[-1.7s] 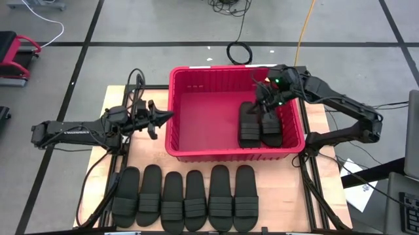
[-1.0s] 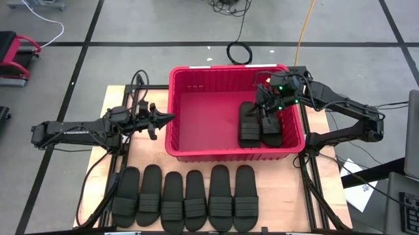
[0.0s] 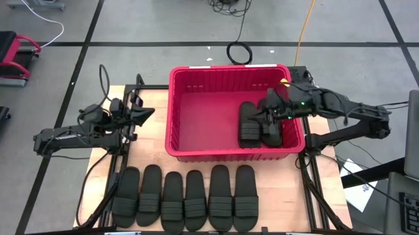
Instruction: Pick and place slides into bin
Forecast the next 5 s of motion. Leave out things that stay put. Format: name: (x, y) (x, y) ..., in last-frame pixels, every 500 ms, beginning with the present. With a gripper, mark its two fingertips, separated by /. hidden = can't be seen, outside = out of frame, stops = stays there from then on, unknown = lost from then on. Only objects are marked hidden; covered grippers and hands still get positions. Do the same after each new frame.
robot's left gripper: (155, 110)/(155, 110) (157, 123)/(157, 123) (184, 118)/(184, 118) (186, 114)/(186, 114) (185, 130)/(185, 131) (185, 133)/(185, 133) (185, 130)/(185, 130) (177, 126)/(177, 126) (177, 128)/(177, 128) (176, 134)/(176, 134) (173, 138)/(173, 139)
robot's right gripper: (250, 117)/(250, 117) (258, 119)/(258, 119) (273, 125)/(273, 125) (291, 135)/(291, 135) (303, 122)/(303, 122) (305, 129)/(305, 129) (282, 154)/(282, 154) (295, 137)/(295, 137) (283, 186)/(283, 186) (282, 210)/(282, 210) (262, 212)/(262, 212)

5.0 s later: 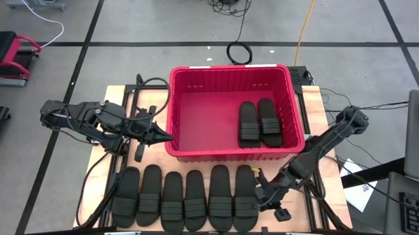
black slide sandal: (246, 198) (246, 198) (246, 198) (246, 198) (248, 201) (252, 200) (250, 160) (244, 97) (235, 101) (226, 105) (223, 111)
robot's left gripper: (173, 138)/(173, 139) (171, 138)/(171, 138) (171, 138)/(171, 138) (170, 138)/(170, 139) (170, 138)/(170, 139) (168, 137)/(168, 138) (166, 136)/(166, 136) (167, 133)/(167, 134) (169, 123)/(169, 123) stops
robot's right gripper: (262, 212)/(262, 212) (255, 208)/(253, 199) (253, 207)/(251, 197) (251, 210)/(248, 201) (249, 210)/(249, 209) (259, 217)/(259, 217) (250, 168)/(250, 168) (246, 107)/(246, 107) (240, 96)/(240, 95) (230, 113)/(230, 113) (226, 118)/(226, 118)

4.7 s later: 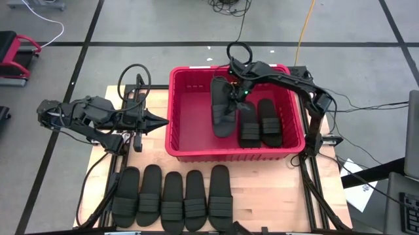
black slide sandal: (223, 107) (224, 113) (226, 119) (227, 122) stops
robot's left gripper: (169, 121)/(169, 122) (169, 122)/(169, 122) (169, 122)/(169, 122) (169, 122)/(169, 122) (169, 122)/(169, 122) (169, 122)/(169, 122) (169, 122)/(169, 123) (169, 122)/(169, 123) (172, 146)/(172, 146) (187, 175)/(187, 176) (221, 187)/(217, 196)
robot's right gripper: (225, 113)/(225, 113) (224, 118)/(224, 118) (227, 125)/(227, 124) (228, 128)/(228, 128) (228, 128)/(227, 126) (229, 126)/(227, 121) (238, 116)/(235, 109) (256, 123)/(253, 113) (250, 127)/(248, 118) (249, 123)/(247, 114) (265, 132)/(259, 123)

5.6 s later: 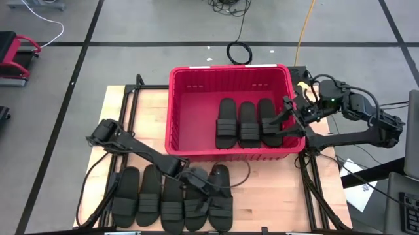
black slide sandal: (221, 198) (221, 198) (221, 198) (222, 199) (223, 199) (222, 196) (217, 181) (200, 131) (189, 116) (195, 99) (207, 98)
robot's left gripper: (227, 199)/(224, 210) (218, 196)/(216, 206) (219, 193)/(217, 203) (222, 198)/(220, 208) (223, 207)/(222, 211) (228, 222)/(228, 222) (220, 195)/(220, 195) (198, 140)/(198, 140) (182, 135)/(182, 135) (192, 120)/(192, 120) (209, 112)/(209, 112)
robot's right gripper: (278, 134)/(272, 125) (278, 133)/(272, 124) (277, 133)/(271, 124) (277, 133)/(271, 124) (277, 133)/(271, 124) (277, 133)/(271, 124) (277, 133)/(271, 124) (272, 123)/(268, 113) (266, 112)/(265, 103) (261, 113)/(260, 104) (259, 111)/(259, 101)

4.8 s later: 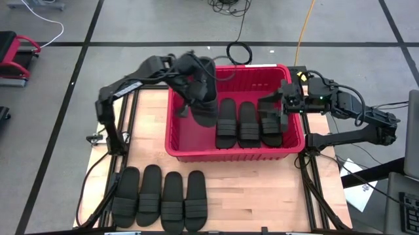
black slide sandal: (204, 92) (209, 105) (207, 109) (205, 115) (204, 118) (205, 121) (205, 122) (206, 125) stops
robot's left gripper: (205, 109)/(205, 109) (209, 118)/(209, 118) (206, 120)/(206, 120) (206, 123)/(206, 123) (206, 126)/(206, 126) (207, 128)/(207, 128) (208, 129)/(208, 129) (209, 129)/(208, 131) (209, 130)/(208, 132) (207, 126)/(206, 132) (211, 119)/(209, 127)
robot's right gripper: (259, 110)/(259, 100) (259, 110)/(259, 100) (259, 105)/(260, 96) (259, 102)/(261, 93) (259, 100)/(261, 91) (259, 97)/(262, 88) stops

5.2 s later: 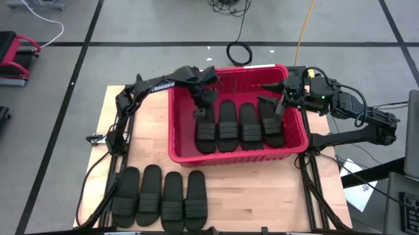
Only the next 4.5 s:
robot's left gripper: (209, 110)/(208, 118) (189, 94)/(189, 94) (184, 86)/(184, 86) (185, 82)/(185, 82) (185, 82)/(185, 82) (185, 79)/(185, 79) (188, 82)/(188, 82) (175, 77)/(175, 77) (174, 111)/(174, 111) (146, 114)/(146, 114)
robot's right gripper: (259, 96)/(263, 87) (259, 96)/(263, 87) (259, 96)/(263, 87) (259, 96)/(263, 87) (259, 96)/(263, 87) (259, 96)/(263, 87) (259, 96)/(263, 87) (258, 101)/(260, 91) (249, 113)/(247, 103) (255, 106)/(254, 94)

